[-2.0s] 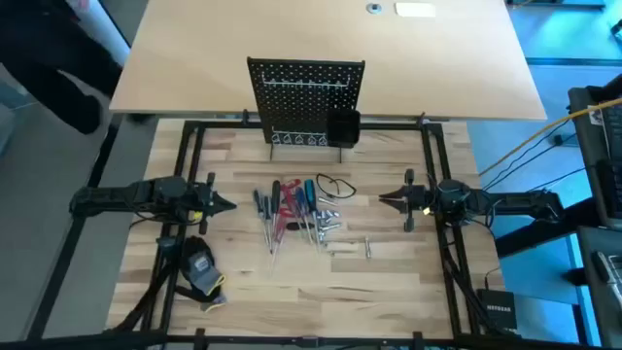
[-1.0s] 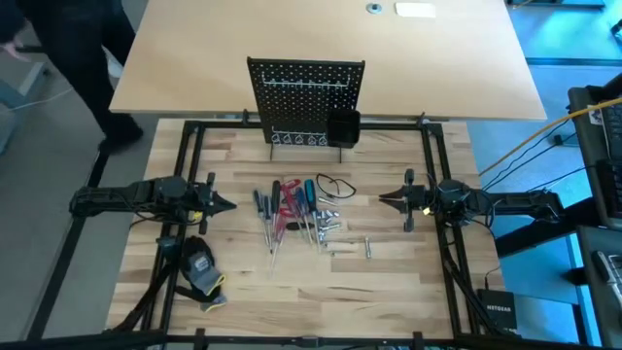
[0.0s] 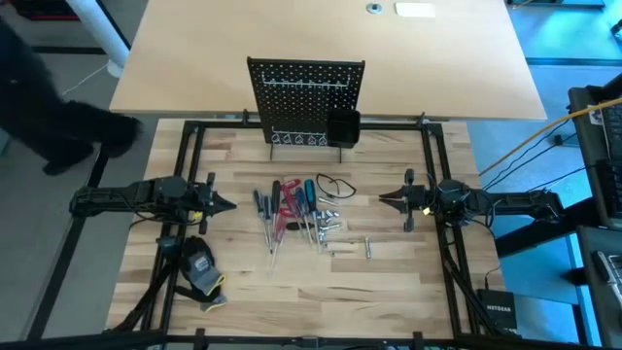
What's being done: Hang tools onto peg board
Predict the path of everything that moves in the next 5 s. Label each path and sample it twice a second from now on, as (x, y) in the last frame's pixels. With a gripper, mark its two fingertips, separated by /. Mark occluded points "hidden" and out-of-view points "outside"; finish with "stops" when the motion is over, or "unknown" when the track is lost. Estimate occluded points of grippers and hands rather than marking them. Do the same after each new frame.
robot's left gripper: (237, 208)/(237, 208) (237, 200)/(237, 200) (237, 198)/(237, 198) (236, 188)/(236, 188) (239, 181)/(239, 181) (256, 180)/(256, 180) (259, 178)/(259, 178) (261, 181)/(261, 181) (263, 183)/(263, 183) (264, 187)/(264, 187) (263, 171)/(263, 171)
robot's right gripper: (379, 200)/(379, 198) (379, 200)/(379, 198) (379, 200)/(379, 198) (381, 191)/(381, 188) (380, 179)/(381, 177) (362, 189)/(362, 187) (346, 202)/(348, 192) (342, 201)/(343, 191) (343, 199)/(344, 192) (344, 199)/(344, 198) (337, 204)/(337, 202)

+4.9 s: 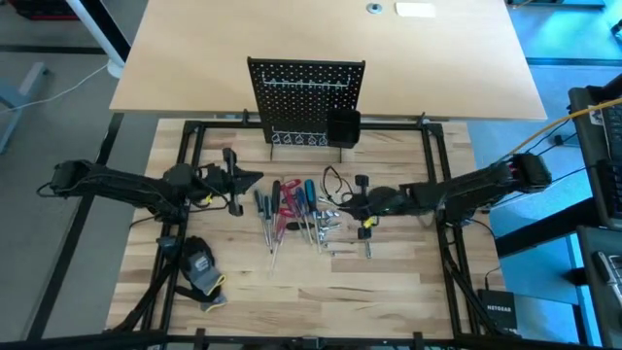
black-framed safety glasses: (336, 185) (333, 187) (329, 190) (314, 196) (308, 199) (305, 200) (302, 201) stops
robot's left gripper: (264, 174)/(264, 174) (276, 171)/(276, 171) (294, 166)/(294, 166) (300, 172)/(300, 182) (306, 184)/(304, 195) (307, 186)/(305, 197) (307, 188)/(305, 198) (313, 188)/(312, 197) (313, 191)/(313, 191) (311, 186)/(311, 187) (309, 181)/(309, 181)
robot's right gripper: (338, 207)/(337, 206) (334, 207)/(334, 206) (330, 217)/(330, 215) (318, 222)/(318, 221) (313, 224)/(312, 223) (309, 227)/(309, 225) (309, 227)/(308, 225) (309, 227)/(308, 225) (309, 228)/(309, 226) (308, 228)/(308, 226) (299, 234)/(299, 233)

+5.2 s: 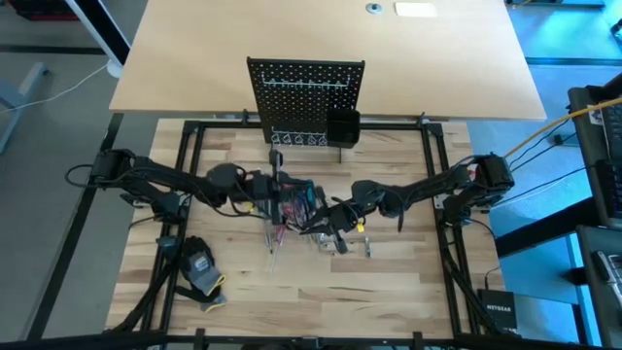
robot's right gripper: (300, 237)/(300, 236) (305, 233)/(305, 231) (304, 226)/(303, 225) (303, 226)/(302, 220) (308, 220)/(306, 206) (306, 220)/(304, 207) (304, 218)/(304, 211) (307, 226)/(304, 211) (305, 221)/(304, 212) (304, 216)/(304, 214) (304, 215)/(304, 213)

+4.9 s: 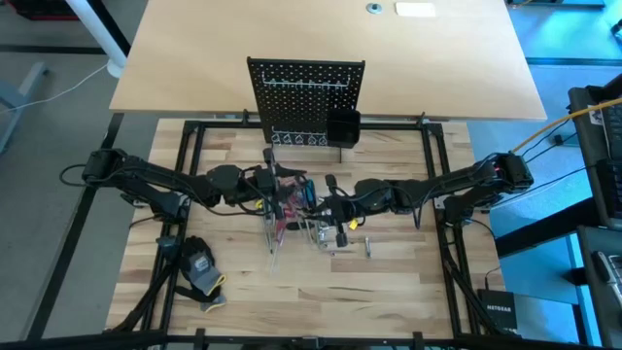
black-framed safety glasses: (301, 196) (312, 180) (329, 122) (329, 115) (329, 107) (330, 103) (332, 104) stops
robot's left gripper: (307, 174)/(308, 183) (279, 171)/(281, 184) (277, 177)/(279, 189) (277, 177)/(279, 189) (277, 177)/(279, 189) (277, 177)/(279, 189) (277, 177)/(279, 189) (277, 177)/(279, 189) (277, 177)/(279, 189) (277, 177)/(279, 189) (283, 187)/(285, 198)
robot's right gripper: (304, 216)/(304, 213) (314, 200)/(314, 198) (327, 147)/(327, 146) (327, 134)/(327, 132) (324, 130)/(325, 129) (328, 124)/(328, 123) (328, 126)/(328, 125) (329, 127)/(330, 126) (330, 128)/(332, 122) (343, 131)/(347, 120) (344, 188)/(343, 176)

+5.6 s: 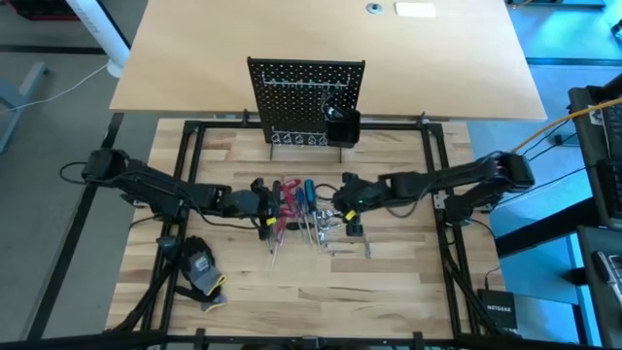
teal and black screwdriver: (312, 206) (312, 206) (312, 206) (312, 206) (313, 206) (314, 206) (315, 203) (314, 200) (313, 196) (309, 188) (305, 178)
small chrome socket: (322, 234) (322, 234) (322, 234) (322, 234) (329, 236) (340, 240) (343, 244) stops
small chrome socket: (323, 223) (323, 223) (323, 223) (323, 223) (326, 225) (332, 228) (338, 230) (346, 230) (348, 229) (350, 231) (353, 235)
long chrome socket: (330, 227) (330, 227) (330, 227) (330, 227) (333, 226) (337, 225) (339, 225) (345, 225) stops
robot's left gripper: (284, 205)/(286, 215) (286, 204)/(288, 215) (281, 206)/(284, 217) (280, 203)/(283, 213) (280, 203)/(283, 213) (280, 203)/(283, 213) (280, 203)/(283, 213) (280, 203)/(283, 213) (280, 203)/(283, 213) (280, 203)/(283, 213) (295, 195)/(298, 205)
robot's right gripper: (332, 216)/(332, 204) (331, 222)/(331, 210) (321, 214)/(322, 202) (315, 208)/(319, 198) (309, 210)/(316, 200) (309, 209)/(317, 199) (311, 209)/(318, 199) (313, 206)/(318, 200) (310, 202)/(315, 197) (306, 196)/(311, 190) (305, 181)/(309, 173)

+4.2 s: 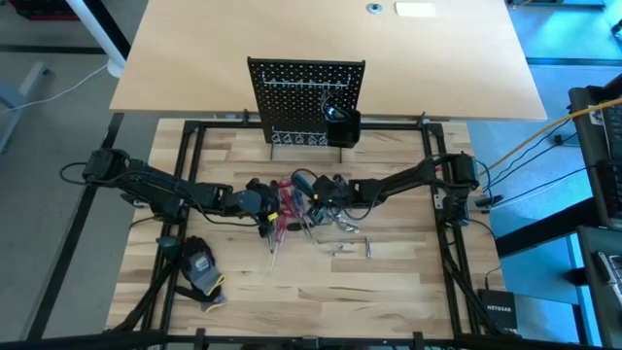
teal and black screwdriver: (312, 193) (307, 184) (303, 175) (301, 170) (300, 173) (299, 182) (297, 181) stops
small chrome socket: (340, 247) (341, 247) (346, 243) (349, 242) (351, 247) (353, 255) (354, 265) (356, 277) (359, 290) (362, 302) (363, 317)
small chrome socket: (349, 229) (351, 232) (354, 237) (357, 244) (359, 253) (361, 262) (363, 272) (364, 284) (366, 297) (368, 309) (372, 321)
robot's left gripper: (280, 203)/(283, 213) (284, 202)/(287, 212) (302, 184)/(305, 194) (318, 188)/(318, 200) (324, 194)/(324, 205) (324, 203)/(324, 204) (308, 193)/(308, 194) stops
robot's right gripper: (309, 201)/(314, 195) (306, 191)/(310, 185) (300, 178)/(302, 169) (298, 181)/(299, 169) (299, 186)/(299, 174) (299, 193)/(298, 180) (297, 195)/(297, 175) (296, 191)/(296, 173) (298, 200)/(297, 184) (288, 203)/(287, 187) (291, 198)/(292, 183)

